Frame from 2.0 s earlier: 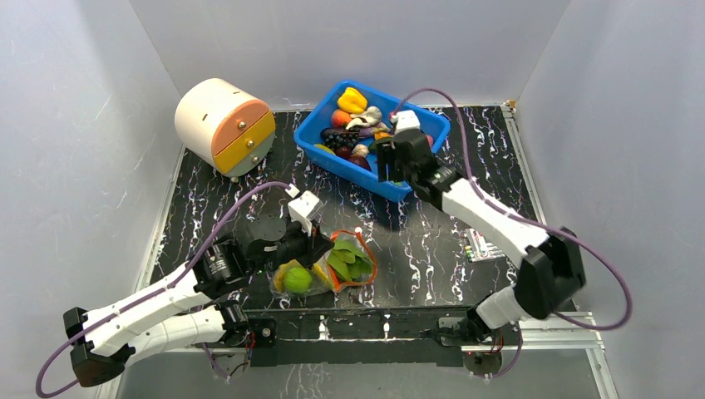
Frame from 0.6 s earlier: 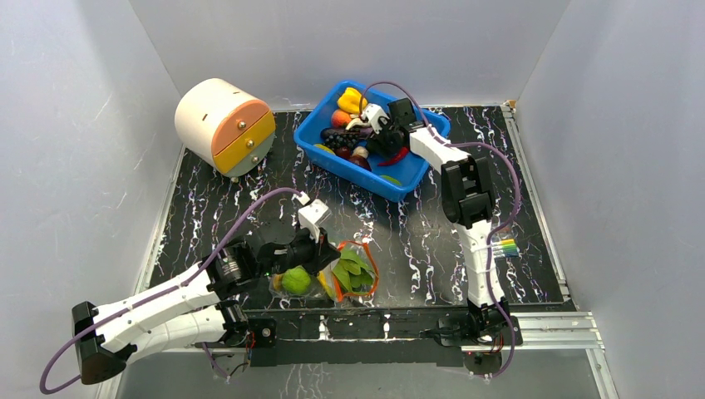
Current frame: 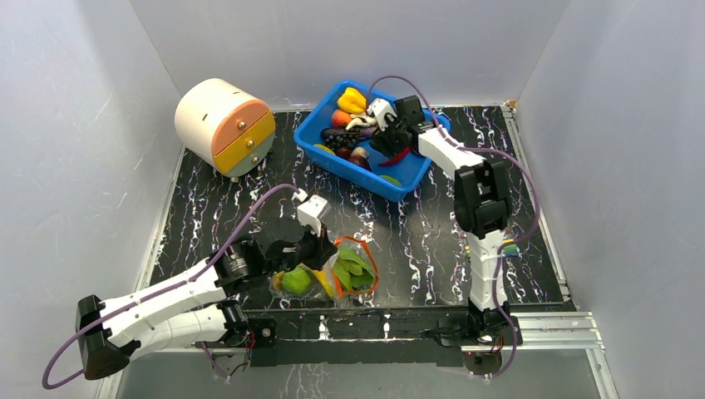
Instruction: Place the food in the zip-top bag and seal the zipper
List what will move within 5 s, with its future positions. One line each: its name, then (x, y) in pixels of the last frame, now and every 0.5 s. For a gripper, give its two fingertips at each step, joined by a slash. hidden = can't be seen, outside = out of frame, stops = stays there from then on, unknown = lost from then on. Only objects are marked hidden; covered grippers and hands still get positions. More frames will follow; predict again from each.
clear zip-top bag with orange zipper: (326, 270) (326, 266) (330, 258) (330, 257) (328, 257) (331, 257) (334, 257) (335, 256) (337, 257) (341, 248) (357, 233)
dark green avocado: hidden (387, 147) (389, 182) (376, 218) (354, 247) (354, 246) (354, 246) (355, 250) (357, 251) (355, 245) (354, 231)
round bright green fruit: (295, 280) (296, 279) (303, 277) (308, 276) (311, 276) (312, 276) (314, 276) (314, 276) (313, 276) (322, 274) (359, 267)
yellow banana: (305, 273) (307, 270) (312, 264) (317, 262) (319, 261) (321, 262) (322, 262) (322, 262) (321, 262) (326, 261) (355, 254)
green leafy vegetable: (352, 270) (352, 264) (356, 254) (357, 248) (354, 244) (356, 244) (358, 244) (361, 245) (363, 247) (360, 236) (358, 221)
robot's left gripper: (337, 248)/(337, 248) (335, 239)/(335, 239) (341, 229)/(341, 229) stops
robot's right gripper: (384, 150)/(394, 139) (391, 156)/(405, 147) (392, 193)/(405, 182) (378, 239)/(388, 228) (355, 260)/(366, 250) (353, 256)/(367, 247) (364, 241)/(374, 237) (384, 247)/(391, 246) (386, 258)/(387, 257) (374, 223)/(374, 223) (364, 217)/(364, 217)

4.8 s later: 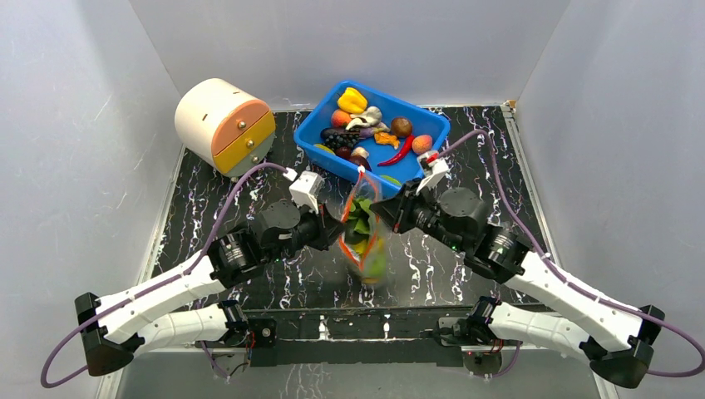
clear zip-top bag with orange zipper: (363, 229) (349, 238) (346, 242) (349, 246) (348, 251) (346, 253) stops
round bright green fruit: (372, 265) (343, 270) (334, 272) (335, 274) (330, 275) (326, 276) stops
yellow banana: (362, 249) (346, 259) (342, 262) (341, 261) (337, 261) stops
green leafy vegetable: (360, 218) (356, 225) (357, 228) (362, 233) (361, 241) (359, 245) stops
robot's left gripper: (346, 225)/(346, 225) (342, 226)/(342, 226) (343, 227)/(343, 227) (338, 227)/(338, 227) (331, 230)/(331, 230) (330, 236)/(330, 236) stops
robot's right gripper: (370, 206)/(370, 206) (364, 219)/(364, 219) (361, 228)/(362, 228) (366, 198)/(381, 195) (370, 160)/(391, 155) (391, 131)/(410, 127) (394, 138)/(415, 129) (409, 142)/(429, 130) (413, 150)/(433, 138) (414, 150)/(428, 141) (411, 147)/(425, 138)

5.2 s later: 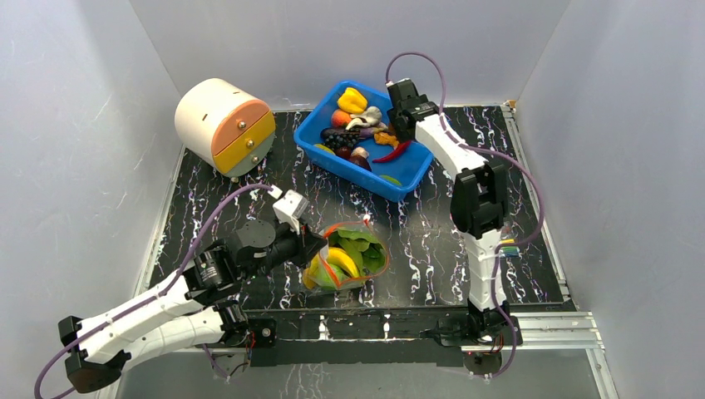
orange-pink peach: hidden hidden (393, 182) (373, 205) (355, 230) (360, 251) (362, 254) (353, 249) (341, 243) (335, 241) (334, 243)
robot's right gripper: (410, 135)/(427, 127) (403, 149)/(422, 144) (388, 189)/(402, 182) (360, 226)/(371, 215) (353, 243)/(365, 232) (358, 261)/(373, 250) (356, 263)/(375, 249) (352, 252)/(373, 238) (364, 235)/(373, 230) (379, 248)/(386, 244) (368, 240)/(368, 240)

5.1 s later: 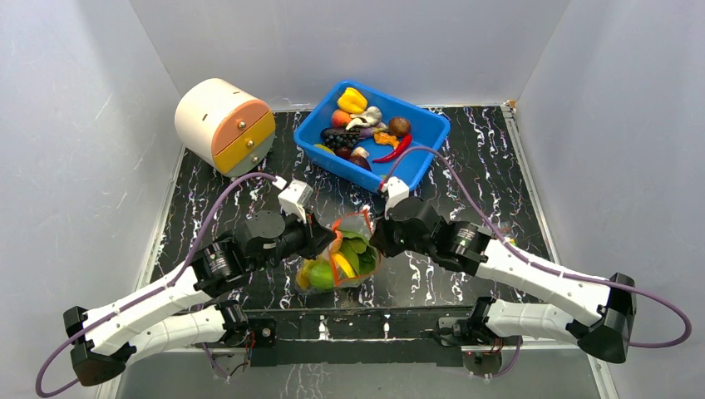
clear zip-top bag with orange zipper: (339, 255) (348, 248) (352, 244) (350, 252) (347, 260) stops
orange-pink peach: (334, 244) (339, 246) (341, 246) (336, 251) (330, 256) stops
round bright green fruit: (322, 274) (346, 282) (352, 277) (343, 284) (333, 292) stops
yellow banana: (329, 266) (344, 266) (349, 263) (341, 270) (332, 277) stops
robot's right gripper: (370, 242)/(370, 242) (361, 217)/(361, 217) (360, 220)/(360, 220) (363, 228)/(363, 228) (359, 215)/(372, 211) (382, 174)/(398, 172) (384, 150)/(399, 151) (392, 138)/(403, 141) (394, 140)/(403, 143) (398, 142)/(408, 145) (401, 140)/(404, 141)

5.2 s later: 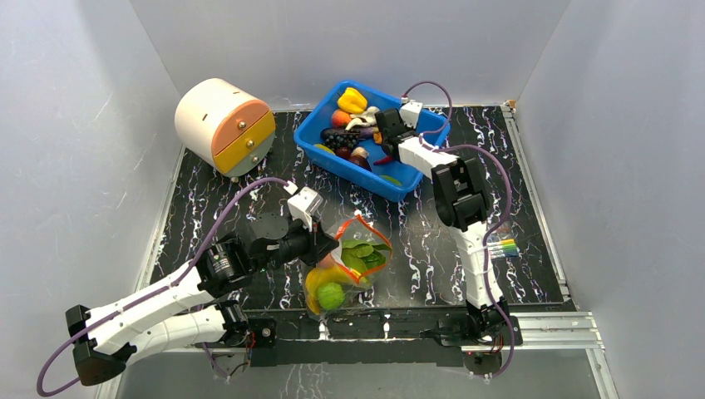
red chili pepper: (394, 152) (394, 145) (392, 146) (387, 164) (382, 188) (376, 216) (371, 243) (371, 254) (367, 253) (360, 251) (359, 252)
robot's right gripper: (401, 140)/(404, 141) (400, 128)/(404, 129) (406, 118)/(409, 119) (391, 142)/(395, 142) (381, 183)/(385, 182) (366, 214)/(369, 213) (363, 234)/(366, 233) (366, 243)/(369, 242) (357, 237)/(360, 235) (356, 233)/(359, 232) (360, 228)/(375, 223)

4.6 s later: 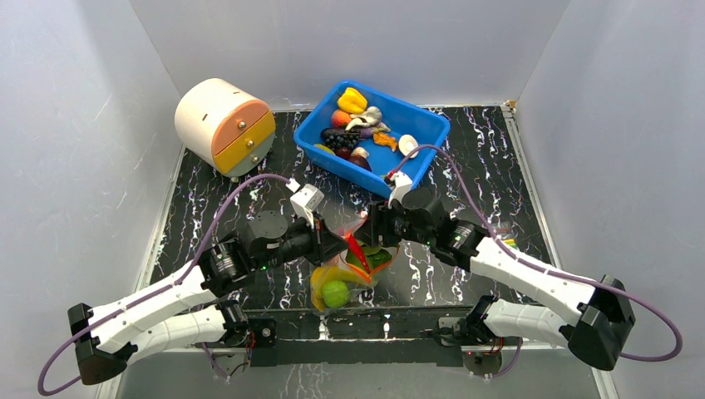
clear zip-top bag with orange zipper: (351, 267) (352, 267) (354, 268) (353, 267) (349, 265) (356, 261) (368, 256) (370, 258) (364, 267) stops
dark green avocado: hidden hidden hidden hidden hidden hidden (340, 268) (338, 273) (333, 283) stops
orange-pink peach: (335, 258) (335, 258) (335, 258) (335, 258) hidden hidden (362, 270) (360, 276) (357, 285) (355, 290) (356, 291)
red chili pepper: (358, 251) (359, 252) (360, 252) (358, 253) (348, 256) (352, 256) (362, 255) (364, 260) (359, 269) (356, 273) (353, 275)
round bright green fruit: (335, 293) (335, 293) (335, 293) (334, 293) (335, 291) (358, 272) (394, 244) (400, 242) (385, 259) (380, 267) (380, 269)
yellow banana: (336, 278) (336, 278) (336, 278) (336, 278) (333, 279) (349, 269) (377, 253) (386, 254) (381, 267) stops
green leafy vegetable: (369, 258) (371, 257) (373, 257) (372, 257) (367, 258) (370, 253) (378, 245) (377, 246) (369, 255) (365, 258) (363, 257)
robot's left gripper: (349, 244)/(349, 244) (349, 244)/(349, 244) (352, 243)/(352, 243) (351, 243)/(351, 243) (340, 238)/(348, 245) (339, 243)/(345, 257) (335, 243)/(340, 260) (343, 235)/(348, 250) stops
robot's right gripper: (355, 234)/(367, 229) (364, 220)/(387, 215) (356, 219)/(376, 219) (360, 220)/(364, 220) (359, 219)/(359, 218) (355, 210)/(356, 209) (356, 221)/(357, 220) (350, 239)/(350, 238) (347, 243)/(347, 242) (355, 242)/(359, 224) (366, 232)/(374, 227)

